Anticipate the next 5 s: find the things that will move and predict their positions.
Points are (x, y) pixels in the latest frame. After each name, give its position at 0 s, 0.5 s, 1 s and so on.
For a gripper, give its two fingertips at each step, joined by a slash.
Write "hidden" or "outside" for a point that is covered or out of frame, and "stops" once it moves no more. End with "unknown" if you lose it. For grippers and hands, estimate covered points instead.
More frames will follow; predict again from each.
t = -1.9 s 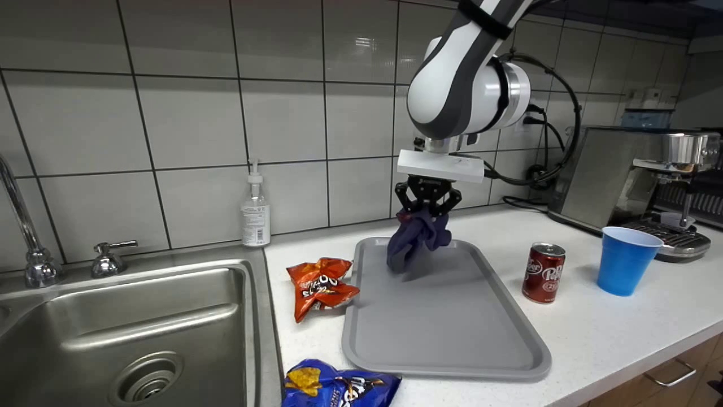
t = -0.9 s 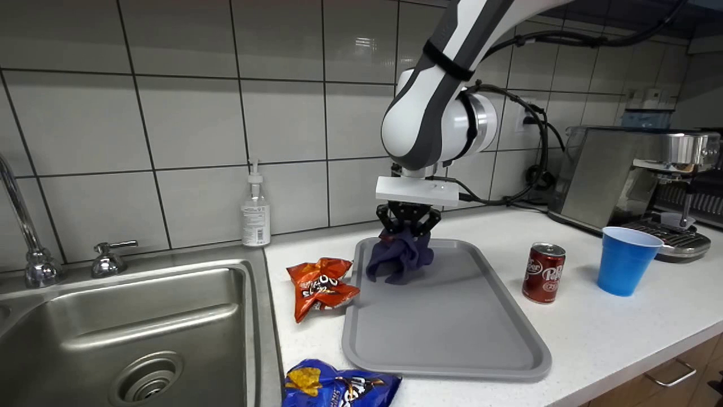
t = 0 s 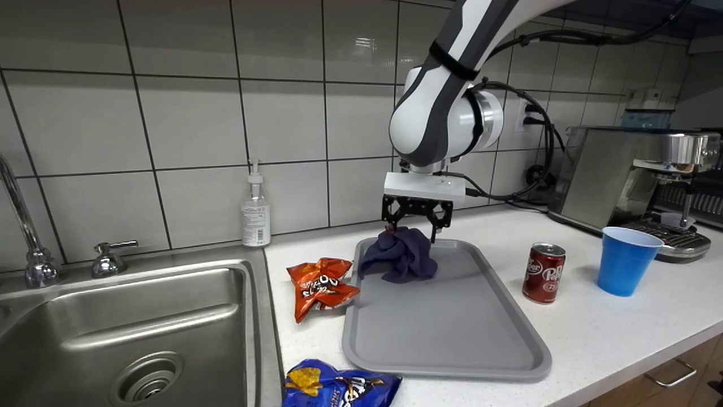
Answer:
gripper: (431, 240)/(396, 237) (444, 223)/(406, 219) (461, 219)/(422, 214) (490, 213)/(451, 207) (526, 211)/(486, 204) (556, 211)/(514, 203) (578, 214)/(533, 208) (599, 215)/(551, 210) (610, 224)/(560, 220) (616, 230)/(564, 227) (619, 239)/(568, 235)

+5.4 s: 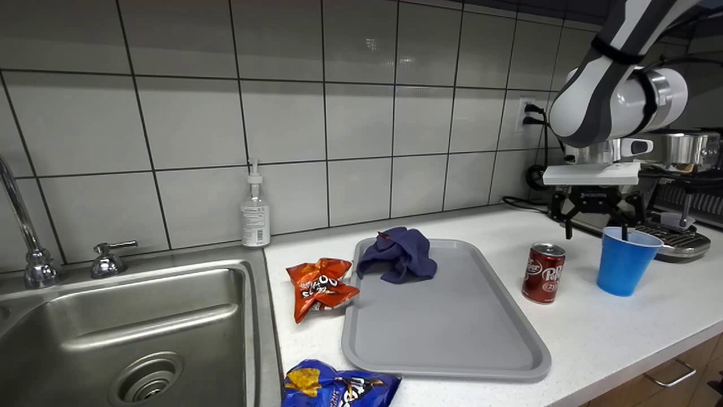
blue plastic cup: (625, 260) (622, 260) (618, 259) (608, 253) (566, 237) (529, 223) (502, 220) (483, 225) (473, 232) stops
gripper: (623, 243)/(572, 239) (613, 246)/(582, 243) (597, 245)/(596, 245) (587, 239)/(586, 239) (547, 223)/(546, 223) (514, 208)/(512, 208) (485, 205)/(484, 204) (468, 211)/(467, 210) (457, 218)/(456, 218) stops

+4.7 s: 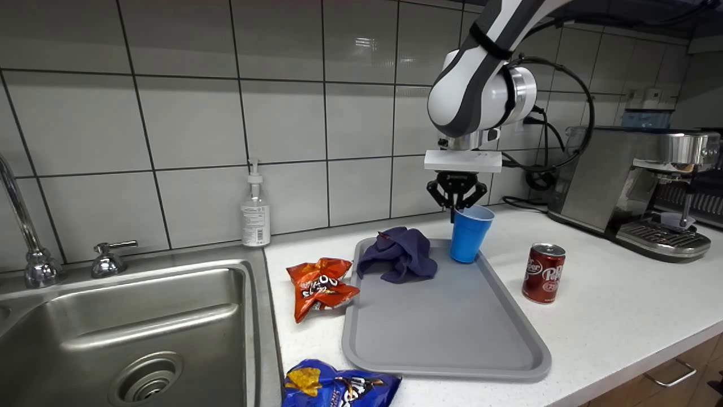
gripper: (454, 222)/(453, 222) (458, 224)/(449, 224) (472, 217)/(441, 215) (479, 198)/(440, 196) (483, 192)/(443, 189) (486, 194)/(445, 191) (489, 198)/(446, 196) (491, 199)/(447, 197) (485, 200)/(441, 198) (456, 193)/(415, 191) (428, 196)/(391, 197)

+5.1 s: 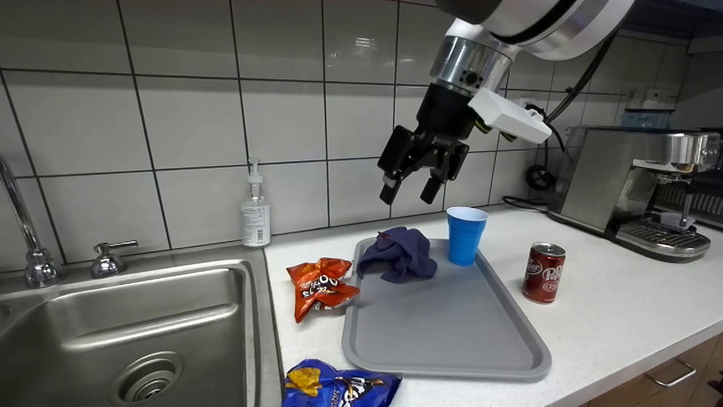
gripper: (423, 200)/(388, 203) (409, 226)/(383, 239) (397, 247)/(379, 271) (387, 272)/(371, 305) (386, 274)/(369, 307) (384, 282)/(368, 317) (378, 306)/(364, 348) (370, 320)/(358, 365) (359, 332)/(346, 380) (357, 342)/(345, 394) (354, 350)/(345, 391)

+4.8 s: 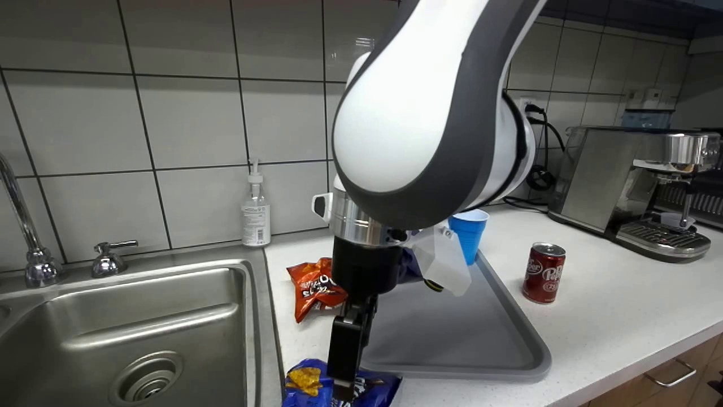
blue chip bag: (337, 391) (335, 389) (332, 390) (312, 386) (319, 348) (356, 312) (393, 299) (412, 298) (427, 302) (435, 307) (436, 324)
gripper: (357, 343)/(345, 394) (351, 362)/(345, 385) (343, 378)/(342, 378) (324, 371)/(324, 372) (328, 326)/(328, 327) (363, 295)/(363, 295) (399, 283)/(399, 283) (418, 282)/(418, 282) (432, 286)/(432, 287) (439, 291)/(439, 291) (443, 283)/(439, 302)

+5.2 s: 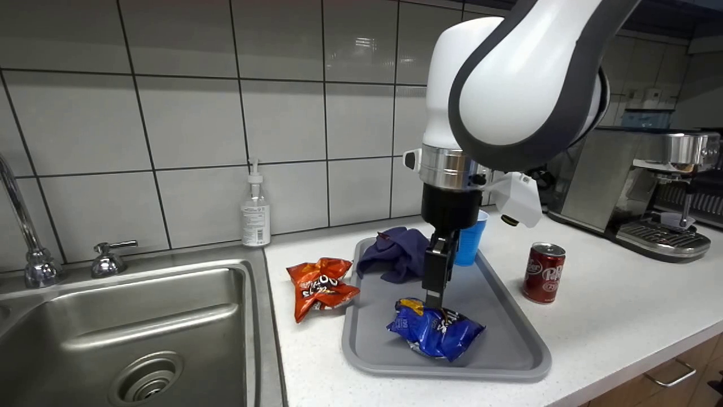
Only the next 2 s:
gripper: (441, 279)/(435, 305) (421, 287)/(404, 317) (422, 281)/(399, 306) (466, 275)/(449, 302) (499, 253)/(485, 278)

